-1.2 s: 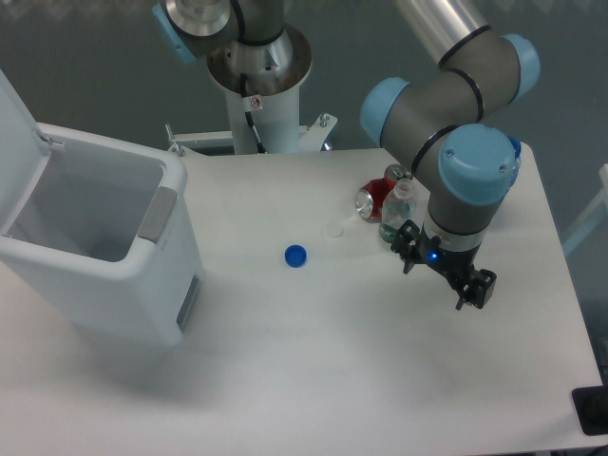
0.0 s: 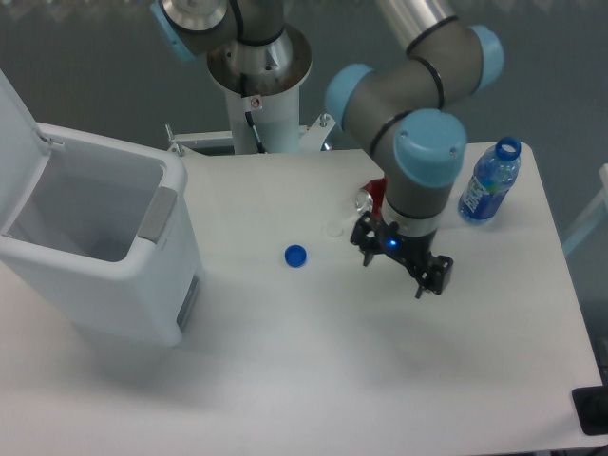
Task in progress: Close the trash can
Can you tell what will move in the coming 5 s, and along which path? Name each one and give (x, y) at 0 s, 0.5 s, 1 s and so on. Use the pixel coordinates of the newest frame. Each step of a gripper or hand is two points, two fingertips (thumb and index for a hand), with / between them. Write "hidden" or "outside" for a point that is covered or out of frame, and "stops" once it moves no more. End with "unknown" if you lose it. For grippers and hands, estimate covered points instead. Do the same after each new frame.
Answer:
white trash can lid: (11, 152) (11, 152) (11, 152) (11, 152) (11, 152) (11, 152) (11, 152) (11, 152) (12, 149) (13, 147) (26, 155)
gripper: (426, 295)/(380, 262) (353, 265)/(320, 253) (240, 197)/(240, 197) (129, 123)/(129, 123) (34, 95)/(34, 95) outside outside outside outside outside (30, 119)/(30, 119)

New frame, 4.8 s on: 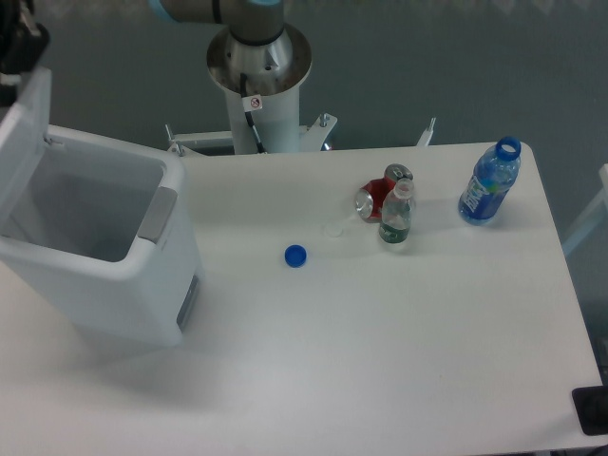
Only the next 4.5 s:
white trash can lid: (18, 148) (42, 168) (59, 180) (70, 188) (74, 193) (79, 196) (84, 194) (84, 194) (84, 194) (41, 156)
human hand: outside outside outside outside outside outside outside outside (160, 392)/(168, 360) (134, 317)/(164, 271)
gripper: (14, 105)/(14, 105) (63, 152)/(63, 152) (100, 172)/(100, 172) (121, 186)/(121, 186) (126, 197)/(126, 197) (129, 205)/(129, 205) (150, 207)/(146, 205) (288, 206)/(223, 190) (412, 240)/(348, 227) (461, 314)/(408, 284)

